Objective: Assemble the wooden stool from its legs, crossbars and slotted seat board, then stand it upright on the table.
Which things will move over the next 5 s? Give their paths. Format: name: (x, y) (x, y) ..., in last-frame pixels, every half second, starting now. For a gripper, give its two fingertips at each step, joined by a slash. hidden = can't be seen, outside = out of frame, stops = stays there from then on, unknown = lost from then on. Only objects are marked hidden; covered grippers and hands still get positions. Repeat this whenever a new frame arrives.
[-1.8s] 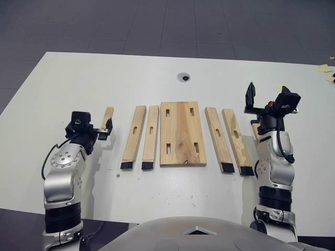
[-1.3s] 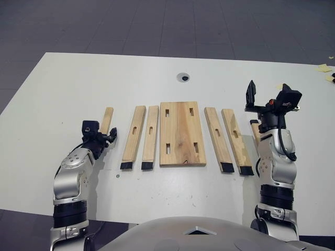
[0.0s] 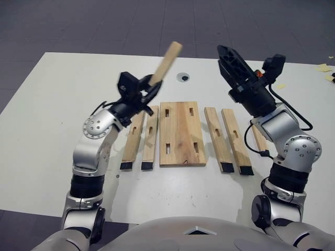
short wooden crossbar: (163, 66) (192, 80) (200, 84) (206, 80) (223, 96) (236, 118) (232, 117) stops
slotted wooden leg with black tip: (218, 139) (218, 139) (218, 139) (218, 139) (218, 139) (218, 139) (219, 137) (224, 136) stops
left gripper: (154, 75)/(162, 81) (180, 85)/(188, 93) (186, 89)/(195, 97) (186, 91)/(195, 101) (157, 74)/(173, 78) (129, 59)/(154, 56) (137, 64)/(162, 63) (141, 68)/(167, 69) (143, 71)/(169, 73) (146, 72)/(171, 74) (147, 72)/(173, 75)
right gripper: (218, 46)/(220, 62) (204, 51)/(207, 65) (203, 59)/(207, 70) (209, 60)/(212, 69) (227, 79)/(231, 86) (239, 104)/(244, 107) (233, 103)/(239, 105) (231, 105)/(238, 105) (235, 90)/(247, 89) (231, 64)/(254, 62) (225, 53)/(253, 51)

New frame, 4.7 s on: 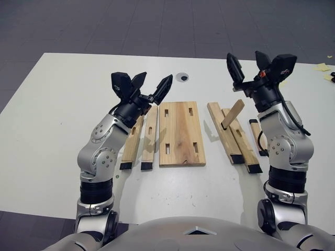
short wooden crossbar: (232, 115) (231, 115) (230, 116) (232, 117) (194, 130) (195, 133) (195, 136) (195, 139) (192, 95) (189, 65) (177, 63)
slotted wooden leg with black tip: (225, 133) (225, 133) (225, 133) (225, 133) (216, 133) (216, 133) (216, 134) (216, 134) (212, 97) (200, 74) (185, 71)
slotted wooden seat board: (181, 134) (181, 134) (181, 134) (181, 134) (179, 134) (178, 135) (178, 135) (177, 136) stops
left gripper: (147, 72)/(172, 75) (147, 72)/(173, 75) (146, 72)/(172, 74) (147, 72)/(173, 75) (150, 73)/(175, 75) (150, 78)/(176, 80) (150, 84)/(176, 85) (150, 89)/(177, 90) (136, 80)/(162, 80) (130, 56)/(141, 45) (137, 46)/(140, 28)
right gripper: (228, 53)/(256, 51) (224, 54)/(251, 51) (211, 78)/(238, 71) (226, 40)/(251, 40) (209, 111)/(231, 109) (213, 122)/(229, 118) (217, 132)/(228, 128) (221, 143)/(226, 138) (219, 105)/(223, 107) (213, 87)/(217, 95) (202, 89)/(206, 97)

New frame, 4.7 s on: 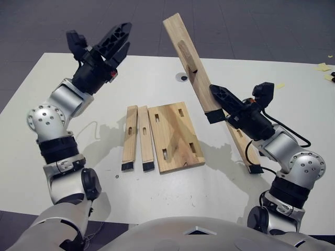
short wooden crossbar: (187, 56) (169, 68) (156, 73) (154, 54) (132, 41) (142, 57) (153, 79) (156, 90) (162, 91) (172, 93) (181, 96)
slotted wooden leg with black tip: (194, 68) (179, 72) (164, 73) (145, 59) (109, 39) (116, 49) (128, 67) (133, 76) (138, 81) (147, 88) (156, 95)
slotted wooden seat board: (175, 138) (175, 138) (175, 138) (175, 138) (173, 137) (160, 137) (155, 137) (178, 129) (195, 124) stops
slotted wooden leg with black tip: (130, 138) (130, 138) (130, 138) (130, 138) (128, 137) (117, 134) (113, 133) stops
slotted wooden leg with black tip: (146, 138) (146, 138) (146, 138) (146, 138) (143, 138) (131, 135) (126, 134) stops
left gripper: (129, 42)/(131, 24) (142, 48)/(147, 31) (151, 48)/(157, 33) (131, 27)/(136, 18) (88, 8)/(93, 3) (98, 21)/(108, 17) (116, 42)/(127, 40) (123, 52)/(133, 51) (126, 57)/(136, 55) (134, 66)/(144, 63) (141, 74)/(151, 71)
right gripper: (210, 86)/(214, 95) (197, 91)/(200, 99) (185, 96)/(189, 104) (187, 106)/(194, 112) (198, 131)/(214, 123) (174, 124)/(191, 110) (159, 127)/(174, 115) (175, 121)/(192, 113) (200, 104)/(222, 100) (220, 85)/(244, 87) (238, 68)/(264, 75)

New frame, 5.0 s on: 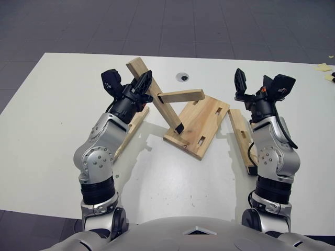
short wooden crossbar: (181, 96) (184, 102) (186, 111) (185, 115) (181, 114) (170, 112) (172, 113) (173, 114) (173, 114) (175, 116) (177, 116)
slotted wooden seat board: (197, 124) (197, 124) (196, 125) (195, 125) (192, 124) (187, 122) stops
left gripper: (141, 74)/(151, 71) (145, 74)/(157, 72) (149, 80)/(161, 79) (149, 84)/(161, 84) (146, 81)/(160, 81) (135, 64)/(158, 63) outside (173, 38)/(198, 63) (153, 26)/(181, 39) (136, 29)/(163, 33) (139, 32)/(166, 35)
right gripper: (238, 68)/(264, 75) (237, 68)/(264, 74) (239, 69)/(267, 75) (242, 69)/(271, 75) (241, 69)/(271, 75) (238, 71)/(267, 76) (233, 72)/(262, 77) (226, 71)/(254, 75) (224, 71)/(251, 76) (221, 74)/(248, 79) (218, 78)/(245, 82)

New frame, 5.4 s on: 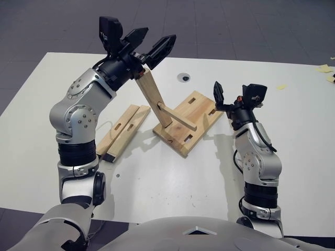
slotted wooden leg with black tip: (114, 133) (114, 133) (114, 133) (114, 133) (114, 133) (110, 131) (104, 129) (107, 130) (108, 54) (149, 1) (183, 5)
left gripper: (148, 28)/(176, 35) (150, 28)/(177, 33) (152, 27)/(178, 30) outside (103, 116)/(121, 131) (100, 119)/(116, 135) (96, 124)/(111, 139) (97, 130)/(108, 141) (98, 58)/(113, 67) (132, 7)/(152, 24) (160, 12)/(178, 34)
right gripper: (216, 81)/(243, 85) (215, 82)/(242, 86) (214, 84)/(241, 87) (215, 87)/(241, 91) (216, 90)/(243, 93) (218, 90)/(245, 93) (220, 89)/(247, 92) (221, 90)/(248, 94) (232, 52)/(247, 56) (217, 10)/(221, 12) (214, 0)/(216, 0)

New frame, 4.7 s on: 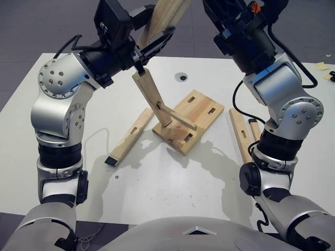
short wooden crossbar: (177, 116) (177, 116) (177, 116) (177, 116) (177, 115) (192, 122) (221, 131) (243, 139) (241, 137) (234, 127) (211, 97)
slotted wooden leg with black tip: (153, 98) (153, 98) (153, 98) (153, 98) (154, 97) (166, 104) (192, 123) (212, 138) (211, 135) (205, 125) (188, 102)
slotted wooden seat board: (189, 122) (189, 122) (189, 122) (189, 122) (189, 122) (195, 123) (206, 130) (216, 134) (215, 133) (210, 126) (190, 107)
slotted wooden leg with black tip: (177, 0) (186, 8) (190, 15) (199, 20) (237, 21) (269, 24) (272, 28) (275, 31) (274, 33) (272, 38) (267, 55)
left gripper: (155, 6)/(175, 28) (163, 15)/(181, 38) (166, 24)/(182, 45) (163, 33)/(179, 52) (141, 48)/(162, 67) (147, 63)/(167, 89) (188, 83)/(205, 118) (221, 102)/(235, 142) (219, 117)/(227, 143) (210, 112)/(219, 130) (189, 88)/(202, 101)
right gripper: (202, 0)/(204, 0) (222, 0)/(224, 0) (229, 0)/(231, 0) (234, 0)/(237, 0) (275, 0)/(278, 0) (307, 0)/(309, 0) (306, 0)/(310, 0) (305, 0)/(309, 0) (302, 0)/(307, 3) (293, 7)/(302, 13) (275, 30)/(288, 35)

